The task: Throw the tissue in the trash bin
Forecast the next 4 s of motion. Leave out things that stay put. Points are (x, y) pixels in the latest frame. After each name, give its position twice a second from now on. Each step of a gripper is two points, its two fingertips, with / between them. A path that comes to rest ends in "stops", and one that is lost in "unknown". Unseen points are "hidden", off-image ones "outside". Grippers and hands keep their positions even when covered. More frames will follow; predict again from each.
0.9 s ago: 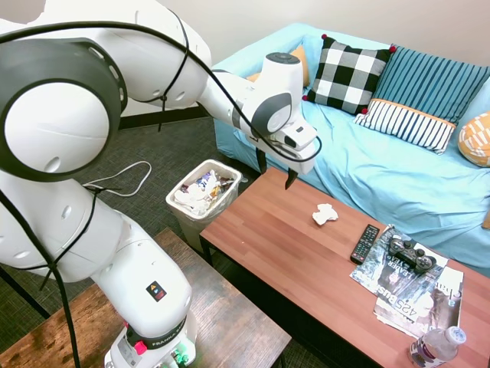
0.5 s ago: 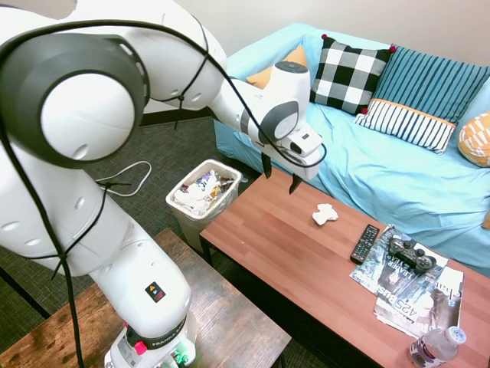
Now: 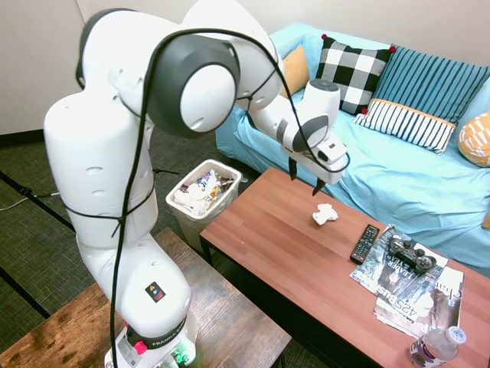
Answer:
crumpled white tissue: (325, 214) (325, 214) (325, 214) (325, 214) (324, 214) (323, 213) (315, 188) (270, 150) (225, 144)
gripper: (315, 192)/(296, 177) (332, 195)/(314, 181) (335, 207)/(319, 195) (332, 217)/(317, 204) (331, 220)/(317, 208) (325, 215)/(318, 209) (320, 192)/(318, 191) (265, 142)/(265, 142) (214, 142)/(214, 142)

